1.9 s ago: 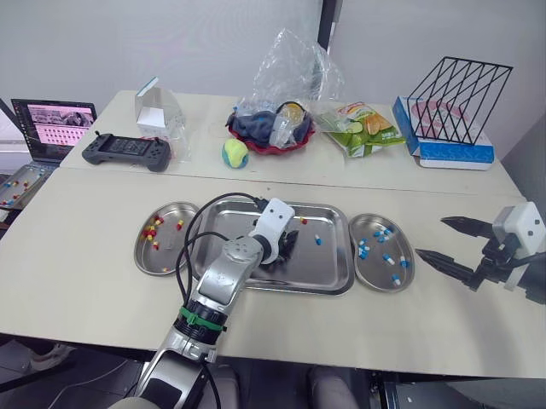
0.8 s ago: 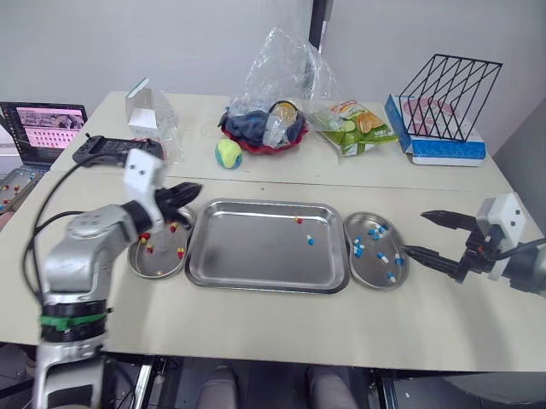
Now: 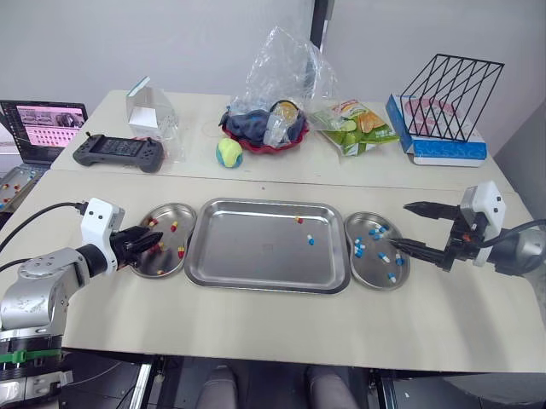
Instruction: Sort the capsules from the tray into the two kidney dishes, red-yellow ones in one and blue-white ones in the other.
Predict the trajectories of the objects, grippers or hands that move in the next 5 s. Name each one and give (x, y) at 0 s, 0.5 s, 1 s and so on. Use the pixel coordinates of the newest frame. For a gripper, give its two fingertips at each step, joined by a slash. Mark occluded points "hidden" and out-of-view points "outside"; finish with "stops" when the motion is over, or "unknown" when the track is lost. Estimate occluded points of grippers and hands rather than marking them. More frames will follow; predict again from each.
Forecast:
red-yellow capsule: hidden (168, 258) (160, 251) (151, 245) (142, 238) (143, 238) (144, 237) (136, 236) stops
left gripper: (162, 232)/(163, 234) (109, 221)/(142, 233) (73, 224)/(106, 236) (36, 227)/(71, 239) (0, 230)/(35, 241) (33, 226)/(65, 238) (123, 184)/(142, 212) (156, 204)/(169, 238) (115, 221)/(132, 252) (105, 227)/(124, 258) (103, 229)/(123, 262)
right gripper: (403, 206)/(387, 240) (395, 205)/(380, 239) (410, 208)/(392, 237) (425, 210)/(404, 236) (439, 212)/(416, 235) (436, 204)/(412, 228) (417, 216)/(398, 249) (351, 213)/(330, 244) (328, 214)/(305, 239) (314, 221)/(298, 239) (303, 230)/(295, 240)

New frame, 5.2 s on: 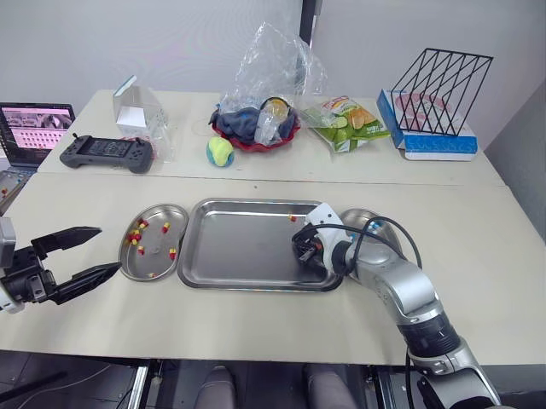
left gripper: (102, 230)/(123, 264) (108, 219)/(127, 249) (102, 216)/(122, 243) (94, 215)/(115, 239) (85, 215)/(108, 235) (74, 214)/(100, 232) (72, 212)/(99, 230) (109, 196)/(130, 219) (208, 183)/(220, 212) (284, 198)/(289, 228) (302, 214)/(306, 238)
right gripper: (299, 233)/(293, 240) (341, 208)/(339, 212) (380, 201)/(371, 206) (418, 198)/(399, 206) (456, 195)/(428, 205) (465, 196)/(435, 208) (458, 201)/(430, 212) (442, 214)/(421, 229) (426, 226)/(407, 250) (423, 229)/(398, 255) (428, 230)/(399, 255)

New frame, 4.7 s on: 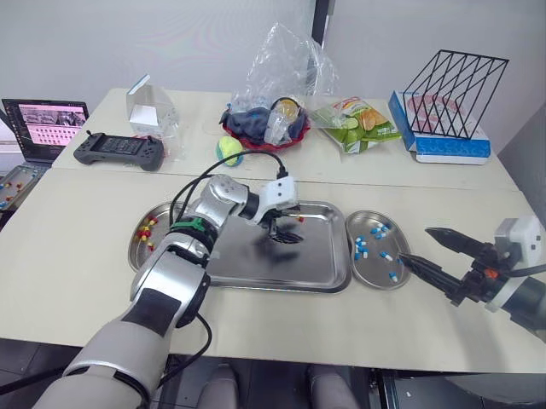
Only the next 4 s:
red-yellow capsule: (299, 218) hidden (300, 217) (300, 217) (299, 217) hidden hidden hidden (170, 246)
left gripper: (300, 209)/(304, 239) (303, 218)/(308, 238) (305, 210)/(310, 230) (304, 212)/(310, 231) (304, 216)/(309, 229) (304, 216)/(306, 220) (259, 209)/(260, 212) (181, 210)/(187, 217) (155, 208)/(173, 225)
right gripper: (425, 229)/(397, 254) (430, 231)/(401, 256) (428, 230)/(398, 254) (429, 231)/(399, 254) (428, 231)/(398, 254) (420, 227)/(391, 252) (412, 220)/(388, 246) (404, 217)/(386, 244) (396, 219)/(382, 247)

